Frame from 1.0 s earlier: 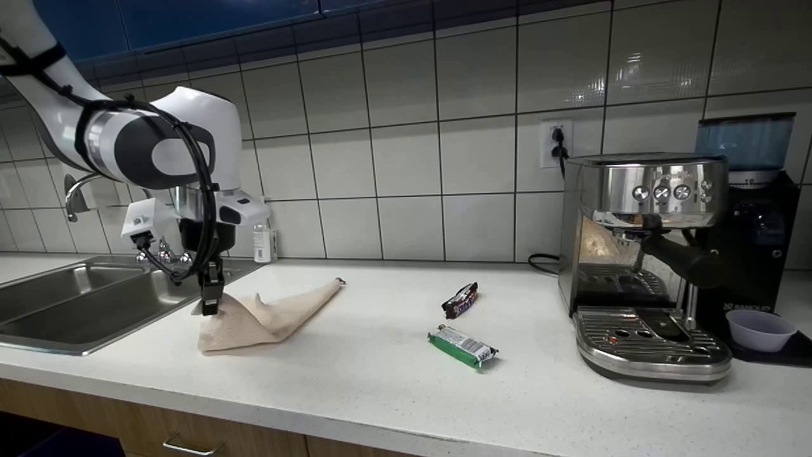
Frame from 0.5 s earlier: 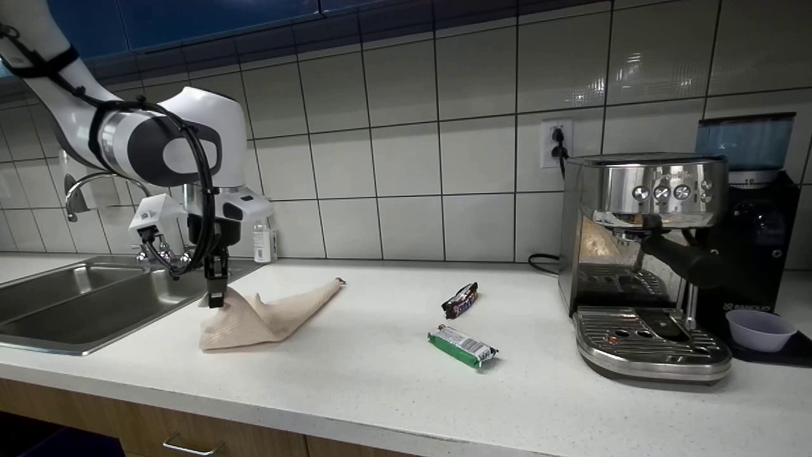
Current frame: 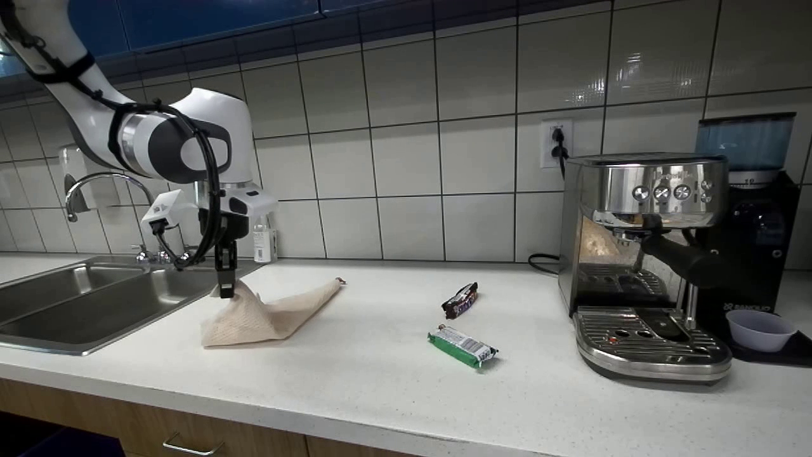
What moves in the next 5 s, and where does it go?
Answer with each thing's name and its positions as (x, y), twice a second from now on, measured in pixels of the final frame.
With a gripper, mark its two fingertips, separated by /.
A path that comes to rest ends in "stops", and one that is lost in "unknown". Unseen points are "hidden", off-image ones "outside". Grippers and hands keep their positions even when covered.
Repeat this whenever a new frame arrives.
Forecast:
gripper: (228, 297)/(228, 294) (239, 288)/(239, 285) (252, 280)/(252, 278) (261, 276)/(261, 274) (271, 272)/(271, 270) (279, 269)/(280, 267) (288, 269)/(288, 267) (291, 270)/(292, 268) (296, 273)/(296, 271) (298, 277)/(299, 275) (302, 281)/(303, 279)

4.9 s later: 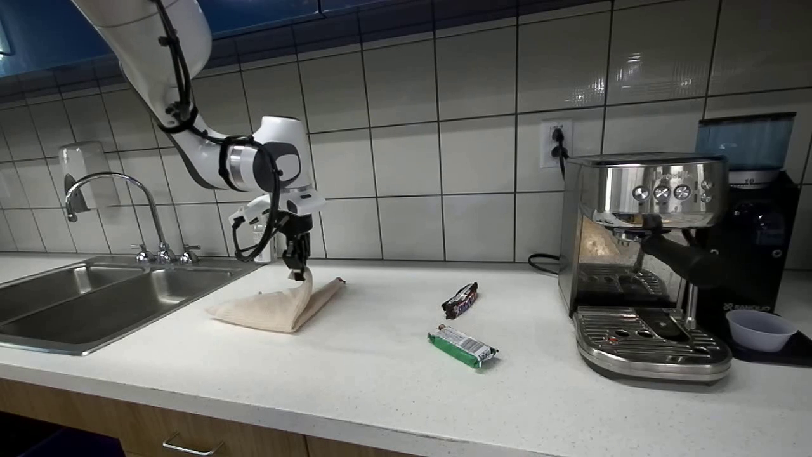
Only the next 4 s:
gripper: (301, 281)/(302, 279) (303, 287)/(305, 280) (303, 287)/(309, 271) (301, 284)/(306, 268) (304, 283)/(306, 268) (302, 287)/(303, 273) (300, 292)/(299, 278) (302, 297)/(296, 283) (303, 303)/(294, 287)

